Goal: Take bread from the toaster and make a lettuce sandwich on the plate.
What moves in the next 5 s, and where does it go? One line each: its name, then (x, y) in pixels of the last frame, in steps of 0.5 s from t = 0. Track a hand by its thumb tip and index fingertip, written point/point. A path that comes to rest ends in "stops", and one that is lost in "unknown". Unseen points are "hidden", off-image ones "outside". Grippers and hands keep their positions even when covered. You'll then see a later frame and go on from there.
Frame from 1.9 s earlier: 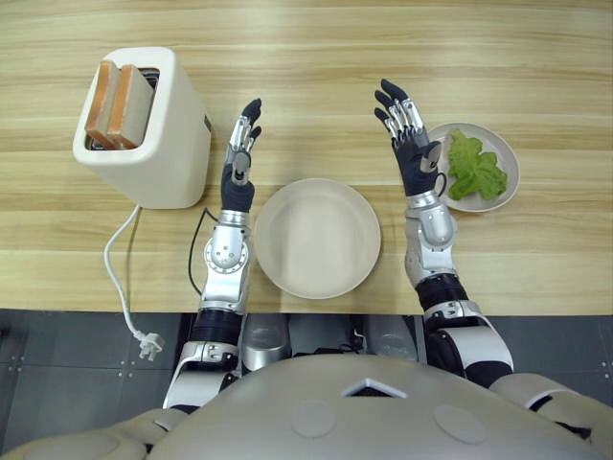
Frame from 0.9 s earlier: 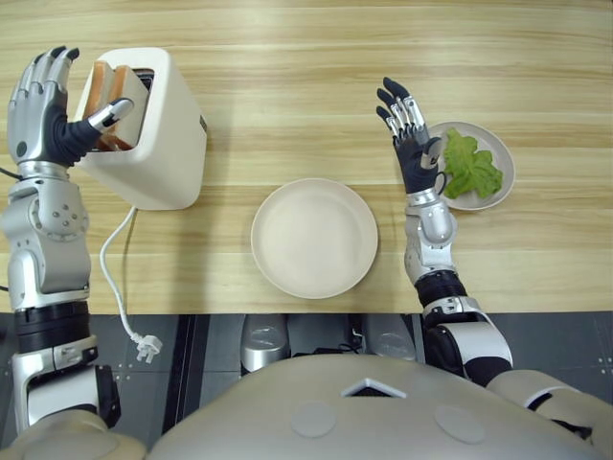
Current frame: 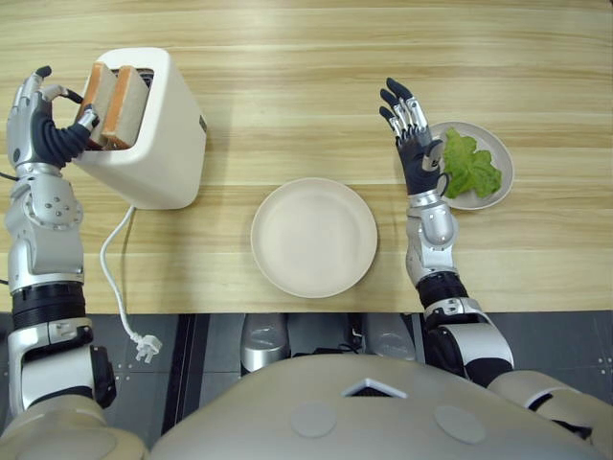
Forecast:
bread slice: (104, 114) (111, 117) (112, 115) (107, 106) (126, 111) (236, 152) (316, 202) (319, 220) (321, 234) (329, 244) (327, 239)
green lettuce leaf: (470, 166) (472, 166) (473, 167) (473, 167) (473, 167) (473, 167) (468, 163) (466, 161) (467, 161) (468, 159) (439, 146)
left robot hand: (94, 111)/(82, 101) (103, 115)/(91, 106) (112, 117)/(90, 103) (114, 115)/(81, 93) (128, 122)/(105, 99) (230, 156)/(216, 129) (306, 199)/(299, 172) (310, 215)/(307, 190) (316, 223)/(315, 197) (328, 221)/(329, 195) (319, 211)/(318, 179)
right robot hand: (441, 143)/(388, 80) (439, 143)/(388, 79) (439, 144)/(388, 79) (439, 144)/(388, 79) (440, 146)/(398, 81) (447, 155)/(448, 93) (454, 174)/(481, 119) (446, 185)/(470, 139) (449, 186)/(462, 153) (462, 177)/(463, 154) (431, 154)/(430, 131)

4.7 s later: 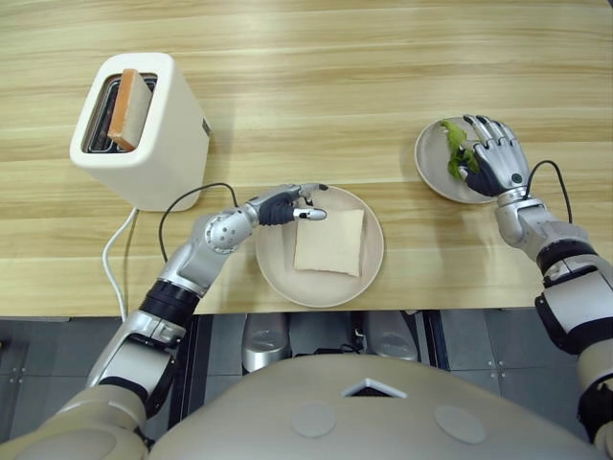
bread slice: (135, 117) (135, 116) (132, 114) hidden (132, 112) (130, 108) (136, 86) (199, 46) (322, 198) (326, 222) (326, 231)
green lettuce leaf: (466, 156) (420, 140) (329, 185) (322, 217) (320, 235) (319, 235) (320, 234) stops
left robot hand: (327, 215)/(328, 188) (313, 208)/(312, 173) (277, 139)/(264, 57) (190, 112)/(147, 40) (148, 118)/(92, 74) (149, 116)/(99, 76) (136, 87)/(106, 60) (174, 11)/(142, 2) (314, 174)/(312, 155) (324, 196)/(324, 181) (314, 180)/(315, 161)
right robot hand: (461, 171)/(462, 147) (412, 143)/(409, 121) (343, 204)/(330, 190) (341, 235)/(320, 209) (338, 258)/(306, 214) (348, 252)/(307, 191) (351, 243)/(315, 172) (373, 212)/(346, 117) (407, 296)/(335, 200) (385, 331)/(307, 261) (377, 325)/(307, 265)

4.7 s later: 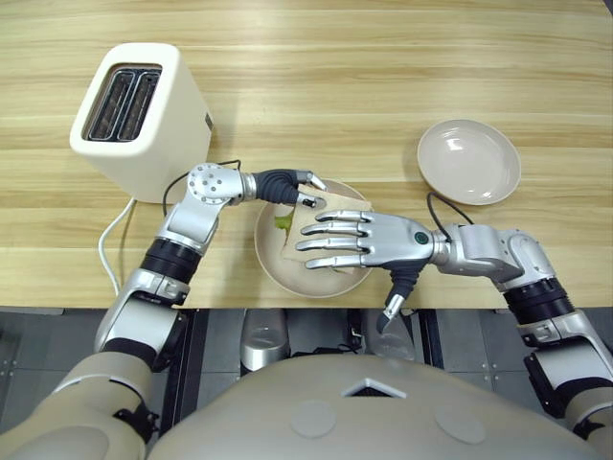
bread slice: (324, 237) (324, 240) (325, 242) (326, 245) (334, 197) (342, 189) (346, 181) (349, 172) (347, 143) (346, 121) (347, 121)
bread slice: (326, 229) (326, 233) (326, 237) (326, 241) (336, 183) (343, 172) (347, 165) (350, 156) (347, 125) (346, 103) (347, 102)
green lettuce leaf: (323, 234) (325, 235) (327, 236) (329, 237) (345, 185) (352, 177) (356, 170) (359, 162) (356, 132) (354, 111) (355, 110)
large beige plate: (318, 238) (319, 240) (319, 242) (320, 243) (333, 195) (340, 188) (344, 179) (348, 168) (345, 136) (344, 113) (345, 112)
left robot hand: (324, 203)/(325, 188) (308, 165)/(309, 142) (292, 127)/(293, 97) (277, 88)/(278, 52) (284, 111)/(294, 67) (301, 126)/(310, 112) (304, 168)/(313, 159) (303, 216)/(311, 206) (307, 196)/(312, 187) (284, 169)/(297, 145) (247, 162)/(272, 115)
right robot hand: (379, 330)/(306, 265) (375, 322)/(308, 265) (372, 315)/(311, 265) (368, 308)/(313, 265) (362, 214)/(324, 175) (421, 130)/(394, 133) (412, 165)/(393, 171) (382, 230)/(370, 227) (372, 206)/(366, 199) (394, 171)/(371, 145) (431, 161)/(378, 107)

